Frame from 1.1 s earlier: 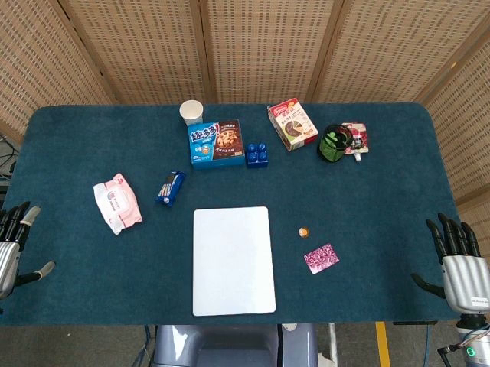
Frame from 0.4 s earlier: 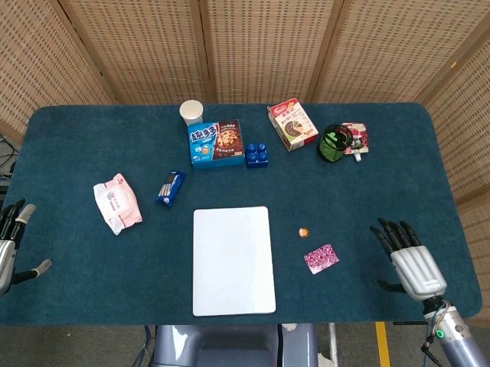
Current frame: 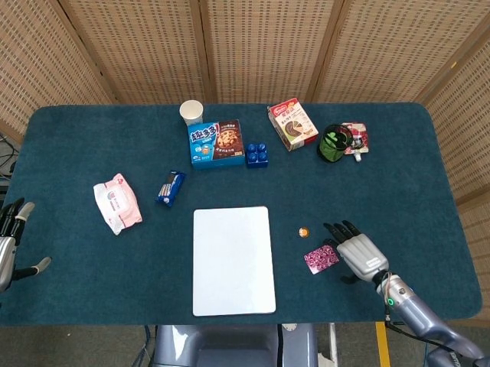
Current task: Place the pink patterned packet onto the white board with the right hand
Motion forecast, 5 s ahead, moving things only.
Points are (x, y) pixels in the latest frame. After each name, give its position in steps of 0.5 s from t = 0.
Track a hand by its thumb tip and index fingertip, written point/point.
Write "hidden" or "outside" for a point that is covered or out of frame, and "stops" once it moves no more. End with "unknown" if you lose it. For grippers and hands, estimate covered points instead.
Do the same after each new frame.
pink patterned packet: (322, 258) (322, 258) (322, 259) (321, 261) (310, 258) (275, 249) (240, 251) stops
right robot hand: (341, 278)/(325, 241) (336, 271)/(318, 238) (329, 270)/(313, 241) (326, 269)/(313, 245) (316, 267)/(302, 240) (282, 260)/(269, 232) (250, 259)/(239, 229) (275, 245)/(266, 213) (299, 239)/(294, 212) (306, 241)/(302, 219) (307, 240)/(303, 223)

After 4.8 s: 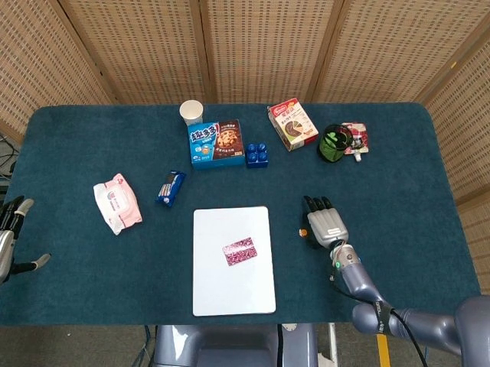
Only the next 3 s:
small round orange magnet: (304, 232) (304, 232) (303, 233) (283, 235) (248, 244) (243, 250) (243, 251)
right robot hand: (307, 240)/(303, 222) (306, 239)/(303, 225) (304, 239)/(302, 227) (284, 241)/(281, 228) (251, 254)/(244, 237) (247, 262)/(234, 226) (258, 249)/(245, 204)

